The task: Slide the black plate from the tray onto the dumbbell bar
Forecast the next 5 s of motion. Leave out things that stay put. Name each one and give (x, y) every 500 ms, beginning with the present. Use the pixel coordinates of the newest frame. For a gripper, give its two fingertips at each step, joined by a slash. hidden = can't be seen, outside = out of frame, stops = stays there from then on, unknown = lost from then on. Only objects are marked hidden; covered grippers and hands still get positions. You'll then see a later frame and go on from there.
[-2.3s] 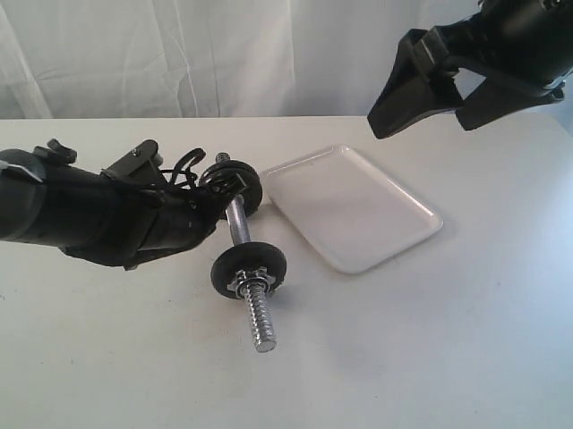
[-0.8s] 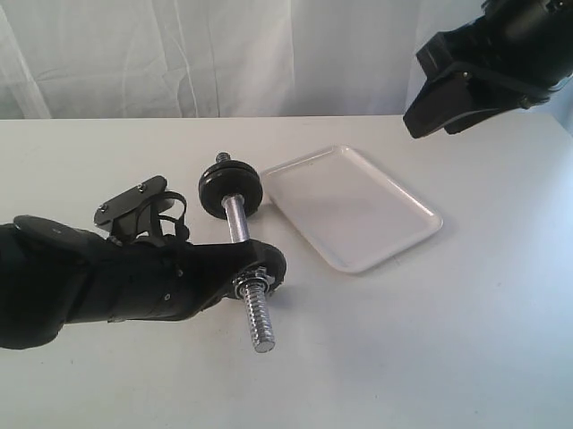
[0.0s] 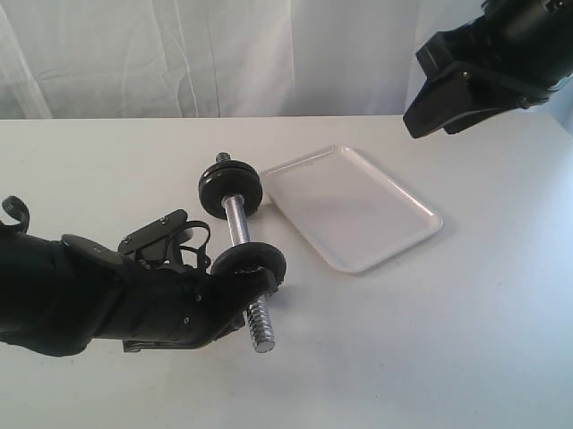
robot's left gripper: (231, 318)/(235, 317) (236, 317)/(240, 316) (247, 308)/(251, 306) (240, 287)/(243, 285) (202, 214)/(206, 213) (156, 80)/(160, 82) (105, 38)/(110, 40) outside outside (59, 34)/(64, 36) (64, 24)/(70, 25)
robot's right gripper: (406, 130)/(441, 127) (407, 130)/(441, 127) (406, 129)/(440, 127) (406, 129)/(440, 127) (412, 129)/(435, 127) (451, 120)/(451, 120) (525, 165)/(525, 165) (540, 174)/(540, 174) stops

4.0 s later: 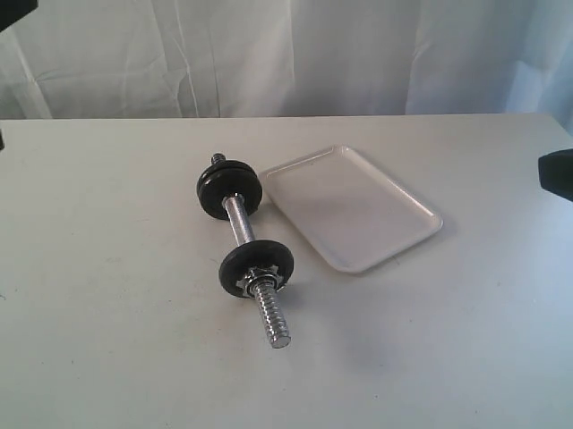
robot's left gripper: outside (59, 34)/(64, 36) (64, 24)/(70, 25) (88, 45)/(93, 46) (124, 93)/(128, 96) outside outside outside outside stops
robot's right gripper: (539, 177)/(539, 177) (539, 177)/(539, 177) (538, 177)/(538, 177) (538, 177)/(538, 177) (538, 177)/(538, 177) (538, 178)/(538, 178) (538, 179)/(538, 179) (538, 179)/(538, 179) (538, 179)/(538, 179) (538, 177)/(539, 177) (564, 307)/(564, 307)

